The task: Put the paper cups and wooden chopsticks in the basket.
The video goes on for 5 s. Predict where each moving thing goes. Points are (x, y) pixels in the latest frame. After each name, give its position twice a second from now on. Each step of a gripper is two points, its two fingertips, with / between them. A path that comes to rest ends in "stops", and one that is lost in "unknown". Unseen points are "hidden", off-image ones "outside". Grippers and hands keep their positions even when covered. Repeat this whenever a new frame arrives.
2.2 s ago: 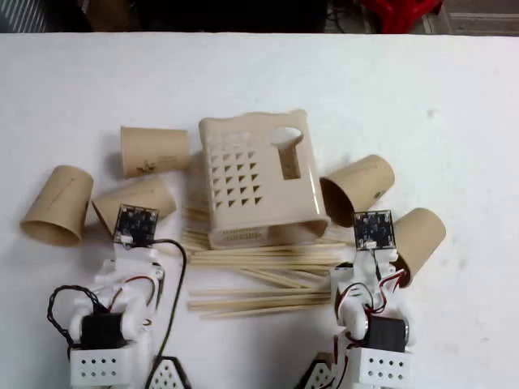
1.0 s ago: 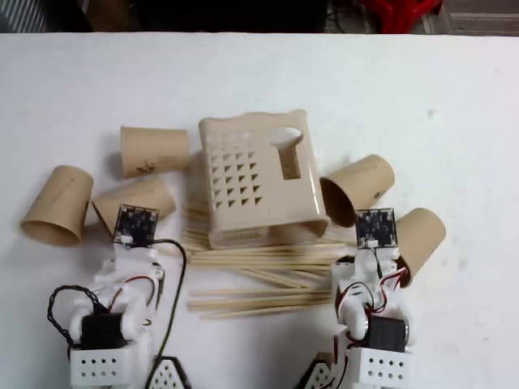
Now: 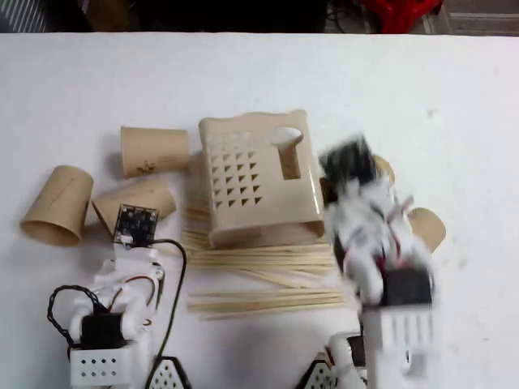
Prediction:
beige plastic basket: (261, 180) (261, 180) (261, 180) (261, 179) (255, 143) (259, 132) (266, 129) (264, 118) (262, 118) (260, 119) (256, 122)
left gripper: (136, 246)/(148, 247) (136, 246)/(148, 247) (136, 246)/(148, 247) (136, 246)/(148, 247) (136, 246)/(148, 247) (128, 244)/(141, 246) (118, 241)/(132, 246) (49, 170)/(89, 170) (80, 142)/(120, 143) (111, 113)/(151, 116) (138, 95)/(176, 98)
right gripper: (340, 204)/(355, 199) (320, 171)/(342, 163) (298, 145)/(326, 135) (300, 136)/(315, 132) (309, 116)/(319, 115) (321, 100)/(331, 100) (334, 87)/(345, 86) (334, 67)/(345, 66) (324, 69)/(335, 62) (313, 70)/(326, 59) (304, 72)/(318, 56)

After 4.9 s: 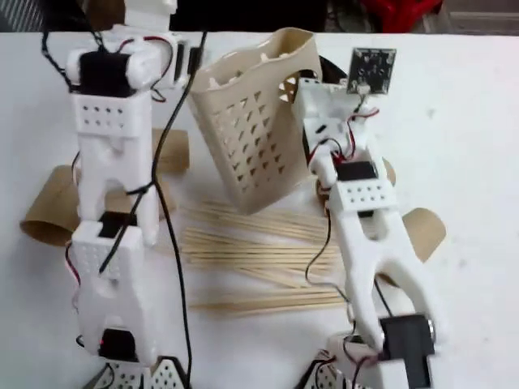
beige plastic basket: (258, 120) (250, 129) (247, 127) (247, 120) (253, 110) (248, 119) (249, 126) (250, 134) (250, 135) (253, 139) (255, 142)
brown paper cup: (154, 152) (154, 152) (154, 152) (154, 152) (154, 152) (154, 152) (153, 141) (151, 131) (151, 124) stops
left gripper: (136, 91)/(175, 94) (144, 113)/(182, 116) (123, 93)/(162, 97) (132, 99)/(170, 103) (154, 113)/(192, 118) (157, 112)/(194, 116) (160, 115)/(195, 119) (163, 119)/(195, 122) (158, 114)/(192, 117) (136, 103)/(173, 107) (129, 105)/(167, 110)
right gripper: (305, 71)/(319, 56) (299, 76)/(313, 55) (295, 79)/(309, 61) (294, 72)/(308, 53) (295, 72)/(312, 51) (294, 96)/(312, 81) (292, 120)/(314, 102) (290, 145)/(316, 123) (293, 146)/(321, 127) (296, 151)/(324, 131) (294, 157)/(325, 135)

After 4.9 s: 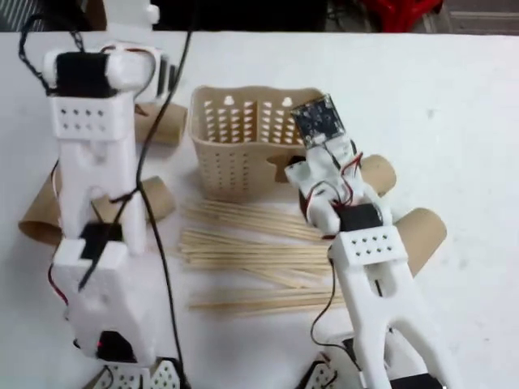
beige plastic basket: (255, 142) (255, 143) (255, 142) (255, 144) (256, 144) (257, 128) (255, 107) (251, 118) (246, 132) (247, 129) (234, 127)
left gripper: (126, 101)/(164, 105) (145, 119)/(183, 127) (171, 126)/(206, 134) (180, 123)/(207, 129) (189, 119)/(204, 123) (194, 112)/(203, 113) (192, 103)/(201, 102) (185, 118)/(194, 117) (176, 134)/(186, 134) (169, 123)/(201, 127) (122, 100)/(159, 104)
right gripper: (294, 156)/(324, 135) (294, 159)/(325, 137) (292, 159)/(326, 138) (290, 168)/(329, 148) (288, 173)/(331, 153) (291, 176)/(328, 160) (310, 179)/(352, 163) (336, 184)/(376, 170) (347, 201)/(384, 188) (365, 205)/(401, 194) (383, 221)/(415, 204)

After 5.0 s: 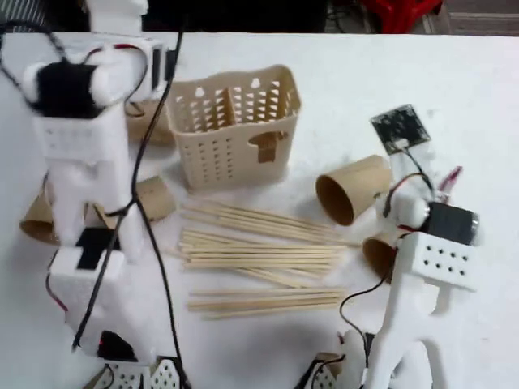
brown paper cup: (406, 246) (406, 246) (404, 244) (398, 241) (407, 218) (340, 156) (269, 96) (266, 89) (274, 96) (273, 94) (272, 92)
left gripper: (122, 100)/(159, 104) (93, 163)/(132, 173) (102, 205)/(139, 219) (113, 214)/(144, 228) stops
right gripper: (383, 221)/(415, 204) (383, 245)/(412, 224) (383, 253)/(408, 234) (395, 248)/(408, 238) (416, 229)/(427, 225) (361, 164)/(373, 161) (300, 101)/(311, 98) (293, 92)/(307, 89) (289, 88)/(314, 85) (284, 63)/(313, 66) (279, 42)/(312, 51)

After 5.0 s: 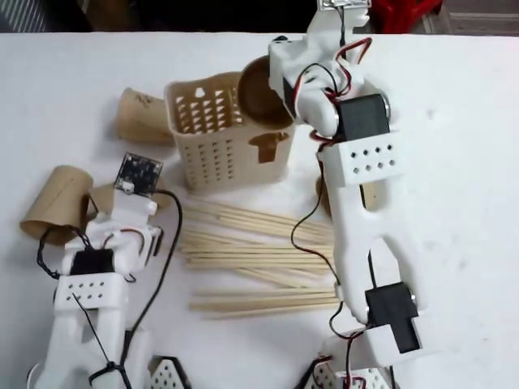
brown paper cup: (272, 92) (271, 93) (268, 97) (266, 100) stops
brown paper cup: (357, 189) (357, 189) (357, 189) (357, 189) (357, 189) (357, 189) (358, 189) (361, 188) (367, 184) (366, 124) (292, 85)
right gripper: (280, 39)/(312, 49) (279, 84)/(309, 79) (303, 109)/(333, 103) (326, 135)/(358, 127) (346, 161)/(377, 151) (338, 192)/(367, 176) (343, 204)/(366, 187) (358, 198)/(374, 186) (376, 188)/(386, 182) (393, 134)/(404, 133) (324, 97)/(336, 96)

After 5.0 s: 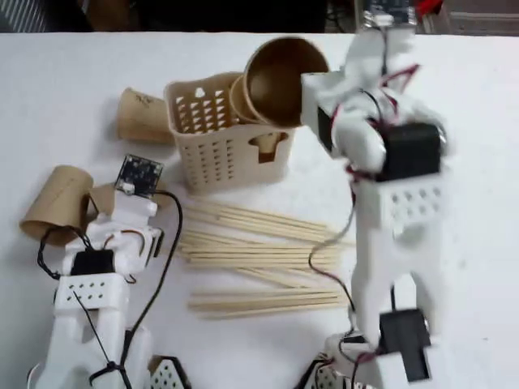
brown paper cup: (287, 83) (282, 74) (260, 75) (257, 71) (260, 69) (265, 77) (262, 89) (264, 98) (267, 105) (267, 100) (265, 100)
left gripper: (114, 213)/(144, 228) (114, 213)/(144, 228) (114, 213)/(144, 228) (114, 213)/(144, 228) (114, 213)/(144, 228) (114, 213)/(144, 228) (114, 213)/(144, 228) (114, 213)/(144, 228) (114, 213)/(144, 228) (114, 213)/(144, 228) (97, 208)/(131, 219)
right gripper: (319, 95)/(331, 93) (307, 83)/(318, 81) (287, 79)/(299, 77) (285, 76)/(296, 73) (287, 76)/(299, 74) (290, 83)/(301, 82) (285, 95)/(296, 93) (286, 103)/(298, 102) (289, 109)/(302, 109) (278, 111)/(304, 106) (306, 126)/(336, 119)

